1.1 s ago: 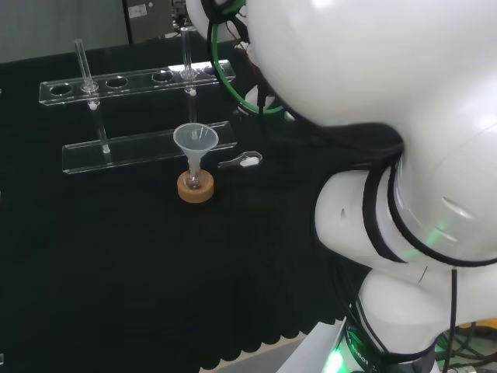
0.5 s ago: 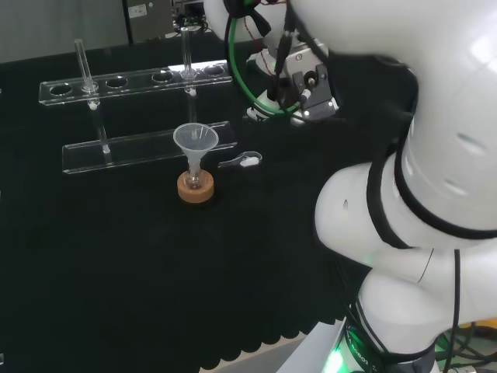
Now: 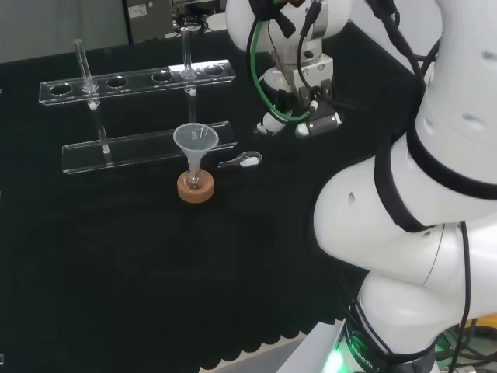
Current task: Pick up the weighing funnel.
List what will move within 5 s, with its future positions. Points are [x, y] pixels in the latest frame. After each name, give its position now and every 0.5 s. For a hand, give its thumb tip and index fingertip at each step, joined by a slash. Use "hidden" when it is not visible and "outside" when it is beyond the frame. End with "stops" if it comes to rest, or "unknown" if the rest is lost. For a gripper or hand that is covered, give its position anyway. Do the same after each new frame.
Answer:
white robot hand: [259, 131]/[262, 105] [246, 143]/[250, 118] [242, 154]/[247, 131] [243, 156]/[247, 134] [244, 163]/[248, 142] [244, 165]/[248, 145] [244, 166]/[248, 147] [243, 169]/[248, 149] [243, 172]/[248, 152] stops

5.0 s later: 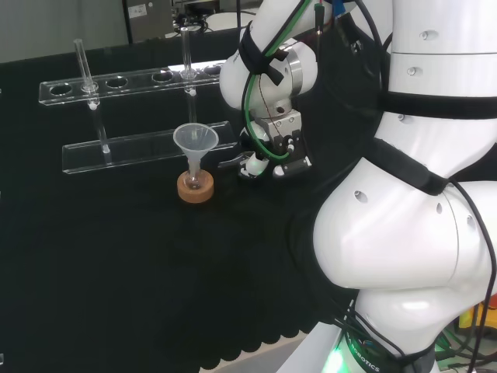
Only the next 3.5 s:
clear glass weighing funnel with white powder: [242, 160] [242, 160] [242, 160] [243, 161] [245, 159] [249, 145] [257, 128] [264, 118]
white robot hand: [242, 173]/[248, 154] [242, 173]/[249, 154] [244, 172]/[250, 154] [246, 171]/[253, 154] [248, 169]/[255, 152] [253, 155]/[260, 138] [263, 138]/[268, 120] [271, 127]/[276, 110]

